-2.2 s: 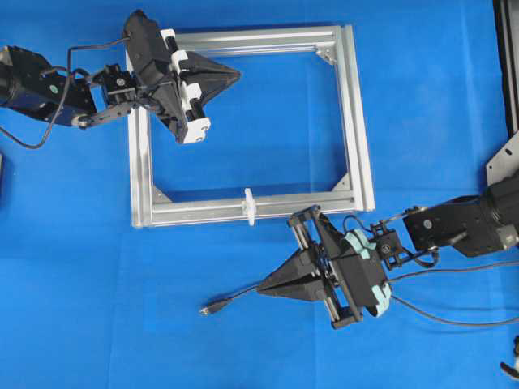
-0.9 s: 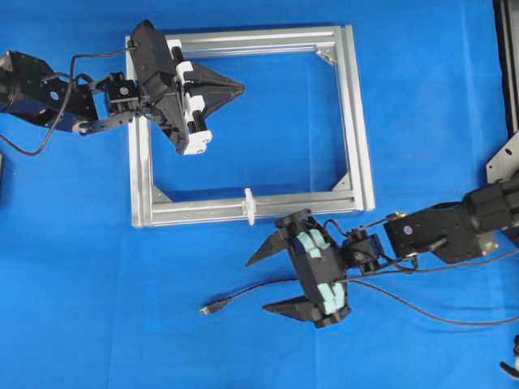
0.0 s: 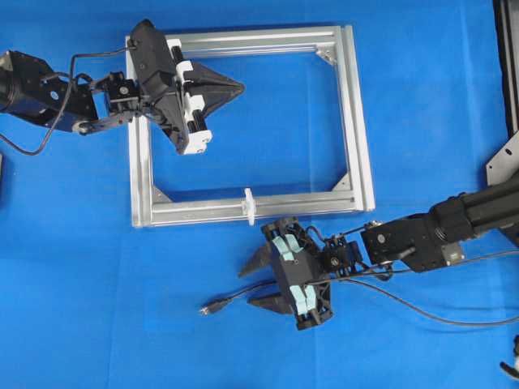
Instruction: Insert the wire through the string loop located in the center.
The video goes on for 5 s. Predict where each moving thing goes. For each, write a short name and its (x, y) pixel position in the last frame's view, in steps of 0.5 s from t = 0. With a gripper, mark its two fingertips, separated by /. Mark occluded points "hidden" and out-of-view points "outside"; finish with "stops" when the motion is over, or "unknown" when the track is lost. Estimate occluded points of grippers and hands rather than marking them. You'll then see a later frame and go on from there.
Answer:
black wire with USB plug: (360, 284) (359, 283) (360, 281) (361, 279) (362, 279) (377, 271) (401, 259) (400, 236) (398, 220) stops
robot's right gripper: (248, 301)/(242, 279) (246, 290)/(246, 289) (248, 289)/(248, 288) (249, 287)/(249, 286) (249, 288)/(249, 286) (273, 279)/(272, 278) (316, 265)/(316, 264) (308, 235)/(308, 234) (302, 205)/(302, 203) stops

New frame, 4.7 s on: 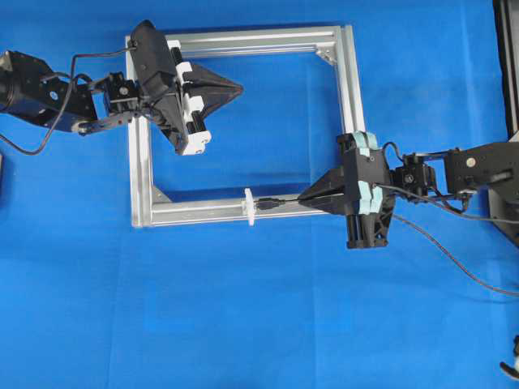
black wire with USB plug: (397, 217) (397, 217) (397, 217) (397, 217) (392, 220) (376, 230) (371, 232) stops
robot's left gripper: (236, 93)/(237, 97) (236, 93)/(237, 97) (236, 93)/(237, 97) (236, 93)/(237, 97) (236, 93)/(237, 97) (236, 93)/(237, 97) (236, 94)/(237, 97) (237, 102)/(238, 105) (225, 154)/(225, 157) (207, 214)/(207, 218) (209, 208)/(209, 212)
robot's right gripper: (302, 203)/(302, 201) (301, 203)/(301, 201) (302, 203)/(302, 202) (301, 203)/(301, 201) (293, 204)/(293, 203) (262, 205)/(262, 204) (251, 206)/(251, 205) stops

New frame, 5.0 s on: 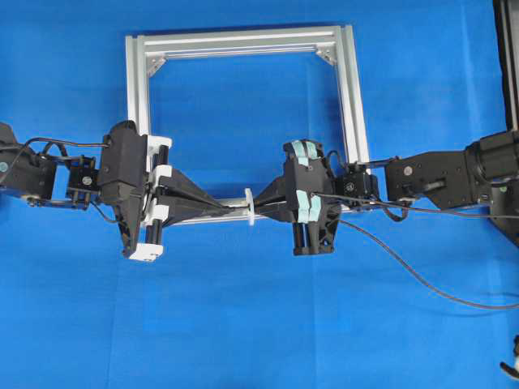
black wire with USB plug: (369, 235) (369, 235) (369, 235) (369, 235) (369, 235) (369, 235) (368, 237) (368, 238) (368, 238) (358, 241) (341, 246)
robot's left gripper: (209, 208)/(209, 212) (211, 182)/(207, 238) (213, 183)/(209, 239) (207, 190)/(204, 243) (210, 192)/(207, 244) (212, 192)/(209, 244) (213, 213)/(213, 221) (213, 213)/(213, 221) (213, 213)/(213, 221) (213, 213)/(213, 221) (181, 209)/(180, 217)
robot's right gripper: (251, 209)/(251, 208) (251, 209)/(251, 208) (251, 209)/(251, 208) (251, 209)/(251, 208) (251, 209)/(251, 208) (251, 209)/(251, 208) (251, 211)/(251, 209) (251, 211)/(251, 209) (252, 225)/(252, 197) (254, 242)/(253, 189) (255, 242)/(254, 189)

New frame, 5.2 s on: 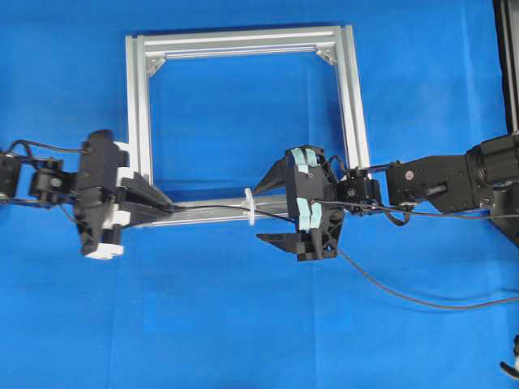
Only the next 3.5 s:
black wire with USB plug: (335, 248) (316, 256) (308, 254) (311, 256) (315, 258) stops
robot's left gripper: (161, 208)/(160, 216) (118, 206)/(117, 214) (109, 208)/(107, 216) (115, 190)/(109, 231) (116, 181)/(109, 233) (118, 180)/(111, 232) (114, 174)/(107, 228) (113, 174)/(106, 227)
robot's right gripper: (255, 242)/(254, 189) (255, 242)/(254, 189) (256, 242)/(254, 189) (255, 242)/(254, 189) (257, 242)/(256, 189) (264, 239)/(262, 184) (268, 237)/(266, 178) (269, 237)/(266, 178)

